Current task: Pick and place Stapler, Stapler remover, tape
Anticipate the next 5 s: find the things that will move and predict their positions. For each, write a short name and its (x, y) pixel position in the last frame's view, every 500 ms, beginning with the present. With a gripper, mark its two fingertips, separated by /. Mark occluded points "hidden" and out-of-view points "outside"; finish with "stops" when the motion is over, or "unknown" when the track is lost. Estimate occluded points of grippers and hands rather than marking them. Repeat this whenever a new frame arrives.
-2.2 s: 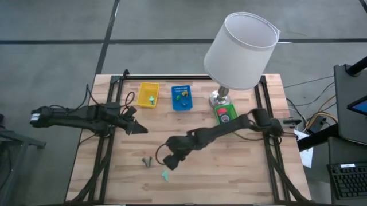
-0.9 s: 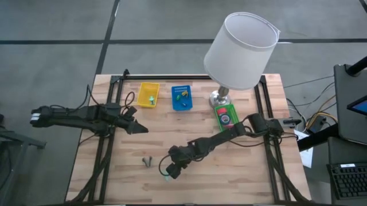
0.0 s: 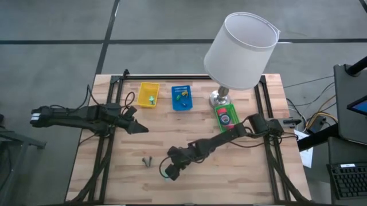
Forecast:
mint green staple remover: (165, 175) (162, 179) (138, 192) (133, 195) (133, 195) (133, 195) (133, 195) (133, 195) (133, 190) (134, 168) (139, 133)
robot's left gripper: (147, 129)/(148, 130) (147, 129)/(148, 131) (146, 133)/(147, 135) (135, 159)/(133, 163) (132, 177)/(130, 183) (135, 186)/(132, 193) (136, 189)/(133, 195) (135, 190)/(134, 194) (135, 191)/(134, 191) (138, 166)/(138, 166) (144, 118)/(144, 118)

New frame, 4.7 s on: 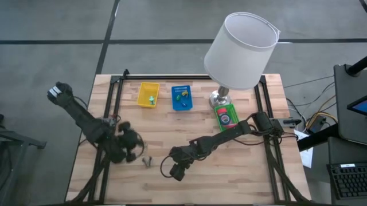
mint green staple remover: (135, 153) (143, 114) (147, 90) (151, 91) (154, 91) stops
robot's left gripper: (142, 144)/(142, 144) (139, 101)/(140, 101) (143, 88)/(143, 88) (150, 92)/(150, 92) (153, 88)/(155, 88) (150, 92)/(154, 94) (147, 124)/(150, 126) (140, 154)/(142, 156) (141, 162)/(144, 164) stops
robot's right gripper: (174, 174)/(175, 172) (172, 170)/(173, 167) (171, 164)/(172, 163) (170, 160)/(171, 158) (172, 158)/(172, 156) (171, 157)/(172, 155) (173, 153)/(174, 152) (177, 150)/(177, 149) stops

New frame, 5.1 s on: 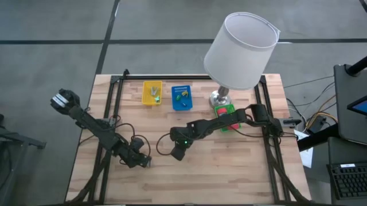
black and silver staple remover: (148, 162) (151, 152) (155, 142) (154, 117) (152, 100) stops
robot's left gripper: (142, 160)/(144, 162) (144, 159)/(145, 159) (149, 149)/(149, 149) (152, 114)/(152, 114) (144, 94)/(144, 94) (146, 95)/(147, 95) (146, 95)/(149, 94) (151, 94)/(152, 94) (154, 121)/(154, 121) (150, 143)/(149, 144) (150, 140)/(150, 141)
robot's right gripper: (177, 151)/(178, 150) (177, 152)/(178, 150) (177, 153)/(178, 152) (178, 156)/(179, 155) (178, 156)/(179, 155) (178, 156)/(179, 155) (178, 155)/(179, 154) (173, 149)/(173, 149) (169, 148)/(169, 148) (173, 148)/(173, 148) (185, 135)/(185, 135)

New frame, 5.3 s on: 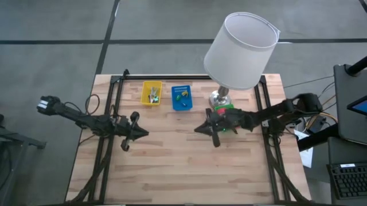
robot's left gripper: (148, 133)/(148, 134) (145, 130)/(145, 131) (143, 126)/(143, 127) stops
robot's right gripper: (193, 130)/(193, 130) (211, 126)/(211, 126) (223, 126)/(223, 126) (228, 127)/(228, 127) (232, 127)/(232, 127) stops

